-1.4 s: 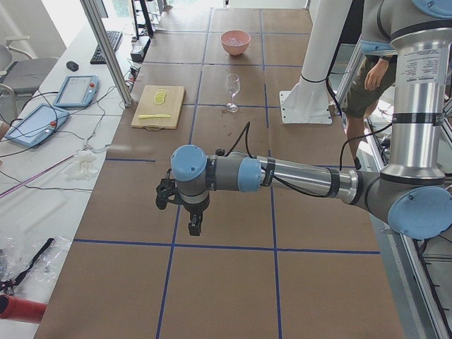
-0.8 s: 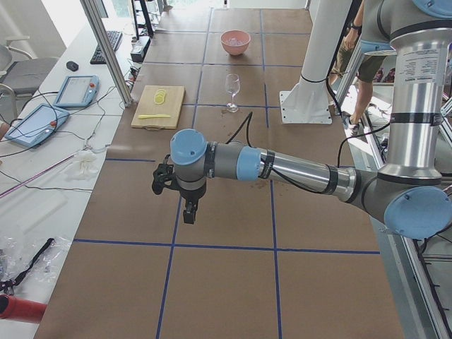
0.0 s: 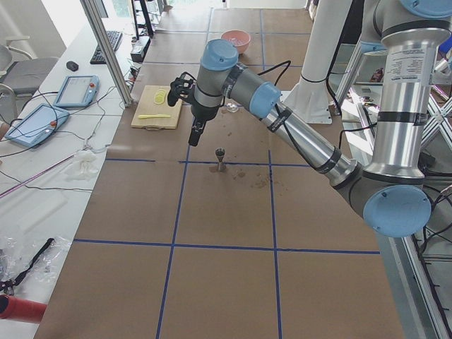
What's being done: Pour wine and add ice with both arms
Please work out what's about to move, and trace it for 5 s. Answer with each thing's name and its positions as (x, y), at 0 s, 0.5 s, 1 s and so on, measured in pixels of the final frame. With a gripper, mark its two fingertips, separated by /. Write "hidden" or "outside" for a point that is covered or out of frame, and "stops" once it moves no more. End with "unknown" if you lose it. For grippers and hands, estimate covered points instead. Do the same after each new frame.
robot's left gripper: (193, 144)/(201, 124) (209, 132)/(213, 114) (224, 142)/(227, 123) (238, 147)/(237, 130) (241, 158)/(239, 142) (235, 162)/(234, 146) (229, 164)/(228, 149) (227, 170)/(226, 155) (222, 170)/(222, 155) (217, 166)/(217, 153) (214, 166)/(213, 155)

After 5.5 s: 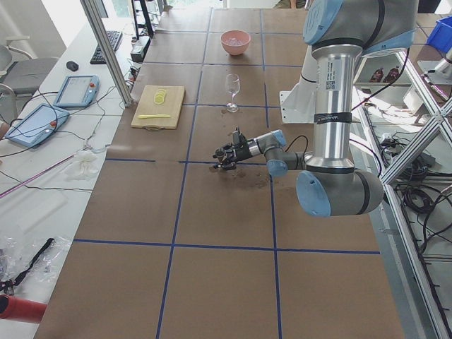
steel jigger: (220, 159) (220, 159) (219, 155) (215, 142) (211, 130) (209, 118) (210, 110) (211, 101) (214, 93) (221, 87) (227, 81)
robot's left gripper: (213, 167)/(213, 158) (214, 167)/(214, 158) (214, 165)/(214, 160) (212, 154)/(212, 150) (206, 138)/(207, 135) (199, 122)/(200, 119) (197, 110)/(198, 108) (201, 105)/(202, 102) (206, 98)/(208, 96) (213, 91)/(215, 89) (221, 84)/(223, 82)
robot's right gripper: (221, 2)/outside (221, 2)/outside (221, 2)/outside (221, 2)/outside (221, 4)/(222, 1) (222, 10)/(223, 6) (223, 16)/(225, 11) (230, 26)/(230, 20) (233, 32)/(233, 27) (233, 36)/(234, 30) (233, 38)/(234, 32)

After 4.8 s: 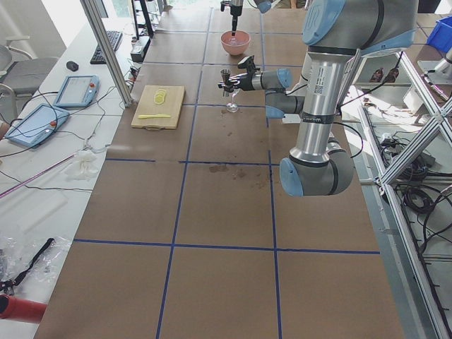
steel jigger: (226, 83) (230, 78) (233, 76) (231, 77) (229, 78) (228, 79) (227, 77) (226, 76) (225, 76) (224, 76) (224, 92)
robot's left gripper: (219, 86)/(221, 85) (225, 80)/(227, 78) (225, 79)/(227, 79) (223, 80)/(225, 81) (222, 80)/(223, 82) (220, 80)/(222, 83) (219, 78)/(220, 81) (218, 75)/(219, 79) (218, 73)/(219, 76) (217, 73)/(218, 76) (215, 86)/(216, 89)

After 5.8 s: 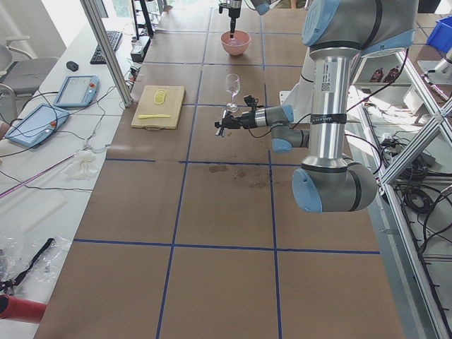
steel jigger: (223, 123) (221, 127) (220, 131) (218, 134) (219, 137) (219, 139) (219, 144) (218, 149) (218, 154) stops
robot's left gripper: (215, 125)/(216, 127) (214, 131)/(215, 131) (211, 133)/(213, 133) (210, 136)/(212, 136) (209, 140)/(211, 139) (210, 144)/(211, 143) (212, 146)/(213, 144) (213, 152)/(214, 149) (212, 160)/(213, 157) stops

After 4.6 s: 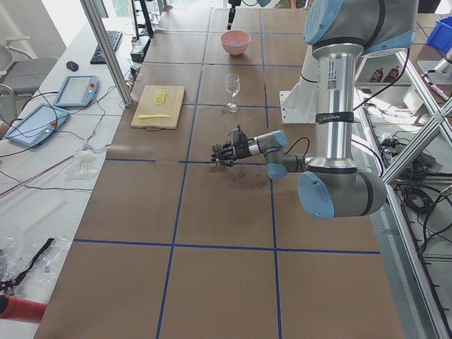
robot's left gripper: (211, 160)/(212, 157) (211, 162)/(211, 158) (210, 163)/(210, 159) (210, 165)/(210, 161) (210, 165)/(210, 161) (211, 166)/(211, 158) (213, 168)/(213, 154) (216, 170)/(217, 155) (224, 172)/(226, 158) (234, 165)/(236, 150) (241, 150)/(243, 136)
robot's right gripper: (228, 31)/(228, 31) (228, 31)/(228, 31) (228, 31)/(228, 30) (226, 30)/(226, 30) (225, 33)/(225, 33) (226, 35)/(226, 35) (226, 37)/(226, 37) (227, 39)/(227, 39) (228, 43)/(228, 43) (231, 54)/(231, 53) (235, 67)/(235, 67)

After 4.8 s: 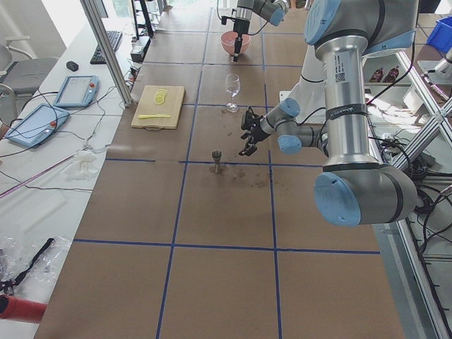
robot's left gripper: (240, 154)/(242, 139) (243, 143)/(245, 128) (243, 138)/(245, 122) (243, 136)/(245, 121) (233, 134)/(237, 119) (213, 132)/(219, 117) (191, 138)/(199, 124) (172, 170)/(183, 152) (173, 210)/(184, 189) (188, 230)/(196, 206) (196, 239)/(201, 215)
robot's right gripper: (234, 63)/(234, 62) (238, 73)/(238, 73) (238, 75)/(238, 75) (235, 72)/(235, 70) (229, 63)/(231, 61) (219, 50)/(220, 44) (213, 37)/(212, 30) (210, 22)/(207, 15) (215, 11)/(212, 5) (220, 7)/(218, 2) (223, 3)/outside

